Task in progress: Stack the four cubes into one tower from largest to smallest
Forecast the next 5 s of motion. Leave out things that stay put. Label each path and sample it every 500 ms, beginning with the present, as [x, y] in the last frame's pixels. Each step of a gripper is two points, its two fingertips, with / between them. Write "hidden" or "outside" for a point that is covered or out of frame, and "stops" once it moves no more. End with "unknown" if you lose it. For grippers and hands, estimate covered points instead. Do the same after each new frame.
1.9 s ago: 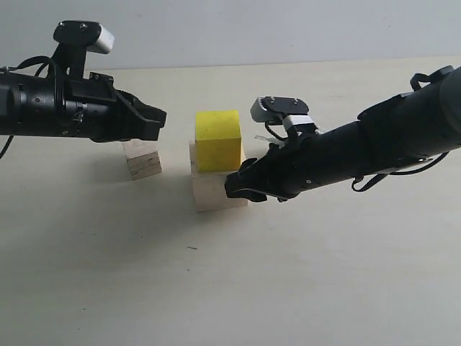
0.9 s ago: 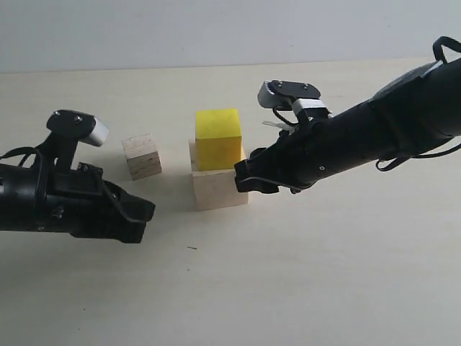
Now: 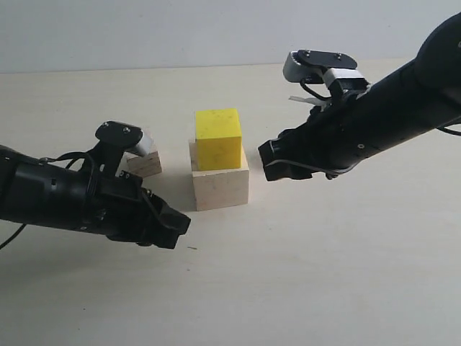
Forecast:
large wooden cube: [219, 175] [219, 175] [222, 172] [222, 171] [223, 167] stops
robot's left gripper: [176, 220]/[190, 228] [190, 197]/[208, 206] [196, 198]/[214, 206] [191, 187]/[209, 195] [193, 180]/[211, 188] [161, 174]/[181, 183] [103, 104]/[130, 106] [99, 73]/[125, 81] [86, 18]/[113, 19] [113, 60]/[134, 57] [87, 58]/[119, 68]
robot's right gripper: [263, 173]/[291, 170] [263, 166]/[292, 163] [263, 167]/[292, 163] [263, 167]/[292, 164] [263, 170]/[292, 167] [263, 175]/[292, 172] [262, 193]/[291, 189] [263, 199]/[292, 195] [262, 202]/[291, 199] [261, 205]/[291, 202] [259, 206]/[288, 204]

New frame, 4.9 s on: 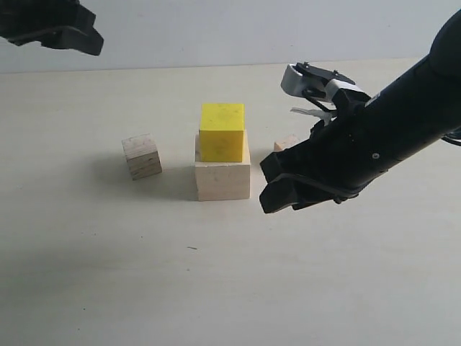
medium wooden cube: [142, 156] [142, 156] [142, 156] [142, 156] [139, 156] [122, 143] [101, 125] [113, 89] [179, 64] [212, 75] [219, 82]
robot's left gripper: [76, 45]/[107, 52] [96, 101]/[130, 105] [115, 123]/[158, 116] [120, 149]/[162, 140] [120, 153]/[161, 145] [113, 152]/[149, 148] [81, 115]/[122, 113] [92, 80]/[140, 77] [156, 55]/[203, 47] [190, 67]/[233, 58] [201, 72]/[245, 65]
robot's right gripper: [259, 206]/[288, 204] [259, 206]/[288, 204] [259, 204]/[288, 202] [259, 204]/[288, 202] [259, 204]/[288, 202] [259, 204]/[288, 202] [262, 206]/[285, 204] [323, 199]/[333, 197] [346, 204]/[356, 202] stops

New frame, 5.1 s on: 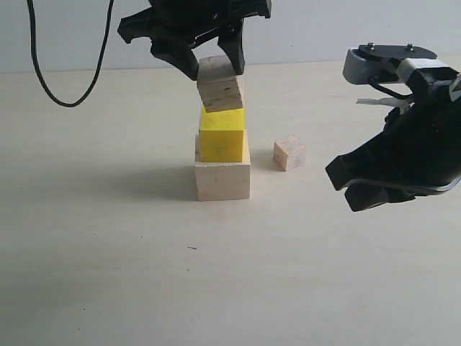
medium wooden cube: [220, 84] [212, 96] [215, 96] [215, 96] [215, 96] [217, 97] [217, 97] [217, 98] [218, 101] stops
robot's left gripper: [199, 77]/[242, 71] [192, 86]/[235, 82] [194, 86]/[236, 83] [194, 86]/[236, 83] [195, 86]/[237, 83] [196, 87]/[238, 83] [196, 87]/[239, 83] [196, 87]/[239, 83] [196, 88]/[239, 86] [198, 90]/[244, 87] [178, 21]/[189, 22]
robot's right gripper: [347, 203]/[357, 201] [346, 203]/[356, 201] [346, 203]/[356, 201] [346, 203]/[356, 201] [346, 203]/[356, 201] [346, 203]/[356, 201] [346, 203]/[356, 201] [346, 203]/[356, 201] [346, 203]/[356, 201] [346, 203]/[356, 201] [337, 192]/[346, 191]

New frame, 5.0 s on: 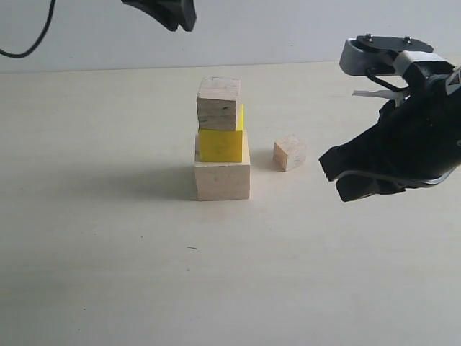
robot's left gripper: [178, 21]/[189, 22] [106, 6]/[107, 7] [116, 106]/[117, 107] [150, 114]/[151, 114] [153, 118]/[153, 118] [153, 118]/[153, 118] [159, 117]/[159, 117] [162, 121]/[163, 121] stops
robot's right gripper: [337, 192]/[346, 191] [312, 165]/[315, 165] [273, 99]/[273, 99] [240, 97]/[240, 97] [240, 92]/[240, 92] [239, 92]/[240, 92] [259, 97]/[259, 97] [261, 113]/[261, 113] [247, 120]/[247, 120] [243, 121]/[243, 121] [243, 121]/[243, 121]

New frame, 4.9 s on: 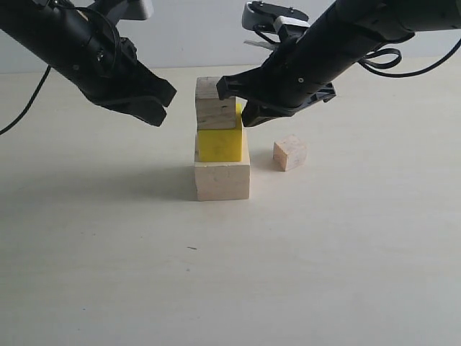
small wooden cube: [290, 153] [290, 153] [290, 153] [290, 153] [290, 153] [290, 153] [290, 153] [290, 153] [290, 153] [294, 121] [301, 67]
robot's left gripper: [163, 120]/[163, 120] [179, 102]/[180, 102] [188, 115]/[189, 115] [195, 113]/[196, 113] [195, 111]/[196, 111] [195, 108]/[196, 108] [157, 80]/[157, 80] [90, 63]/[91, 63] [41, 106]/[41, 106] [36, 106]/[37, 107] [42, 113]/[42, 113]
robot's right gripper: [243, 121]/[243, 121] [255, 99]/[255, 99] [256, 101]/[257, 101] [256, 102]/[257, 102] [257, 107]/[257, 107] [251, 110]/[252, 110] [319, 86]/[319, 86] [312, 128]/[320, 126] [277, 127]/[304, 114] [276, 155]/[297, 144] [281, 63]/[310, 54]

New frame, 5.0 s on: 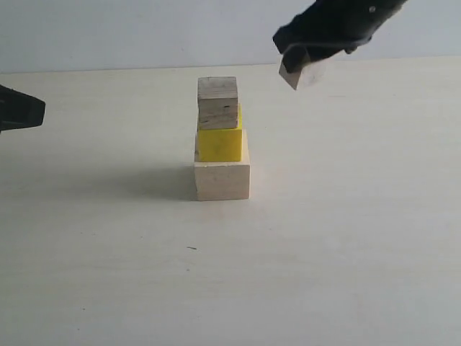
small wooden cube: [301, 67] [267, 64] [233, 60] [224, 61] [221, 62] [219, 68] [219, 73] stops
robot's right gripper: [281, 63]/[310, 54] [229, 43]/[264, 31] [202, 52]/[239, 45] [197, 56]/[236, 54] [197, 55]/[236, 54] [195, 65]/[233, 63] [195, 65]/[234, 64] [195, 64]/[233, 64] stops

